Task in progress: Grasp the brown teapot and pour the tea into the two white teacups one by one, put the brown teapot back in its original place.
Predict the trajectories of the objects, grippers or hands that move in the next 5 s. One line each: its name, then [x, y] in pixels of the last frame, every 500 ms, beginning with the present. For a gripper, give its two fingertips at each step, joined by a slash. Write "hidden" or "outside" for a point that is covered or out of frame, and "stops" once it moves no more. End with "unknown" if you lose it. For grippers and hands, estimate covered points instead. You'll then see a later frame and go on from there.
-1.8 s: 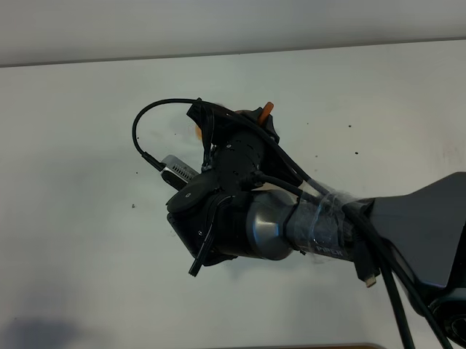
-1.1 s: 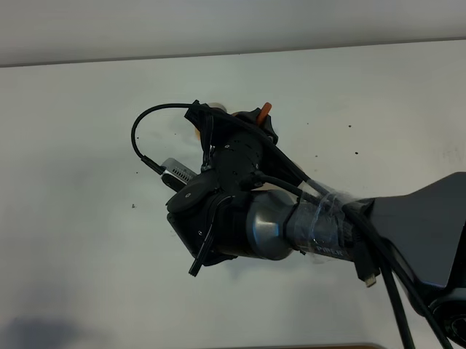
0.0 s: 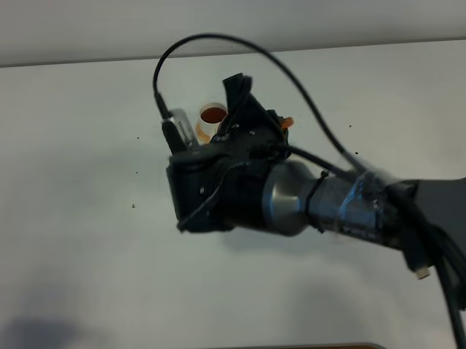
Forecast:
brown clay teapot: [253, 147] [260, 164] [261, 186] [262, 183] [280, 151] [283, 157] [280, 168] [280, 168] [283, 170] [273, 176] [277, 175]
black robot gripper: [275, 116]/[285, 132] [286, 174]/[297, 166] [291, 204]/[301, 196] [294, 203]/[304, 195] [307, 178]/[316, 170] [306, 184]/[315, 176] [301, 195]/[309, 188] [300, 196]/[309, 188] [305, 197]/[314, 189] [295, 202]/[305, 194] [299, 199]/[308, 191]

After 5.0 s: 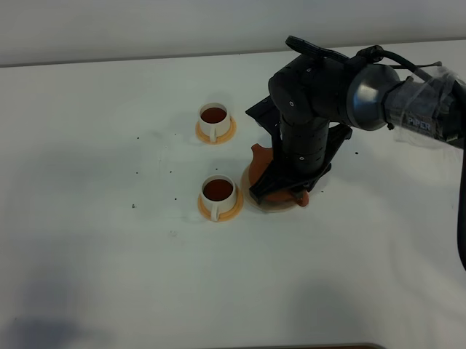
black robot gripper: [299, 198]/[309, 190] [307, 208]/[331, 189] [342, 203]/[368, 185] [403, 257]/[425, 247] outside outside outside outside outside outside outside

